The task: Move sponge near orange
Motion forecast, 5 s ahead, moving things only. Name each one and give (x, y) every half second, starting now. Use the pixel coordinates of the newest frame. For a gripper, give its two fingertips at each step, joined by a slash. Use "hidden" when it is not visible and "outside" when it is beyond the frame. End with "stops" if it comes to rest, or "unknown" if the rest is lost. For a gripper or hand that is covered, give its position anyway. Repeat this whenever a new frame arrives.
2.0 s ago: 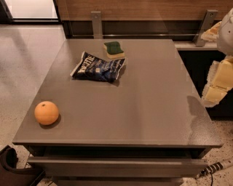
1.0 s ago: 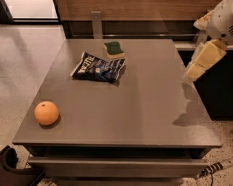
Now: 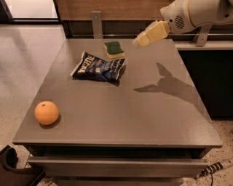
robot gripper: (134, 44)/(161, 11) (126, 39)/(156, 9) (124, 37)/(156, 10) (121, 41)/(151, 19) (117, 46)/(144, 28) (113, 50)/(138, 33) (108, 51)/(133, 37) (103, 53)/(127, 39) (99, 55)/(122, 41) (101, 56)/(120, 44) (106, 54)/(115, 46)

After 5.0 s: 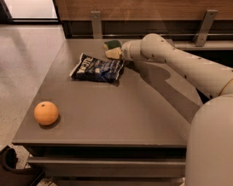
green and yellow sponge: (113, 48) (115, 46) (118, 45) (125, 42) (139, 34) (146, 33) (153, 34) (147, 46) (131, 65) (118, 80) (105, 90)
robot gripper: (106, 54)/(115, 46) (110, 51)/(117, 45) (112, 50)/(119, 45) (119, 47)/(127, 41) (133, 40)/(142, 34) (141, 40)/(151, 33) (149, 42)/(159, 33) (142, 58)/(155, 44) (129, 79)/(142, 60) (119, 94)/(129, 72) (108, 104)/(114, 81)

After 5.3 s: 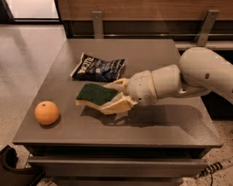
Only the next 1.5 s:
green and yellow sponge: (97, 97) (95, 98) (93, 99) (92, 100)
robot gripper: (100, 110)/(104, 88) (98, 110)/(102, 88) (96, 112)/(100, 88) (95, 113)/(99, 88)

